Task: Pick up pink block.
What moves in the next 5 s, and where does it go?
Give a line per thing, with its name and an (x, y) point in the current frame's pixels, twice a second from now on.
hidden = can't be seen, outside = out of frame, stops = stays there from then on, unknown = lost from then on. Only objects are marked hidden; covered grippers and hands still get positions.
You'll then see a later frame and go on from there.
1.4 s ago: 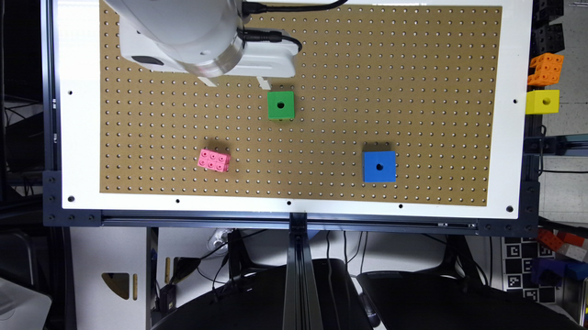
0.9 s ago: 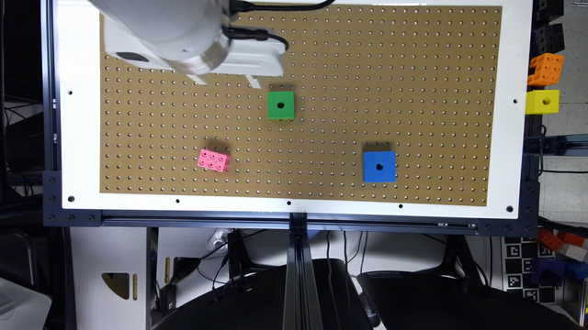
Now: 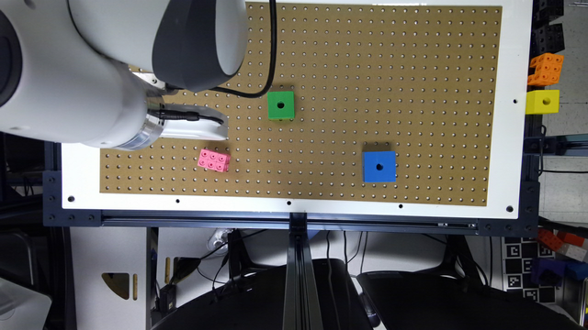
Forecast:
gripper: (182, 132) (191, 136) (200, 143) (207, 155) (208, 164) (214, 161) (214, 160) (216, 160) (218, 162) (216, 162) (206, 163)

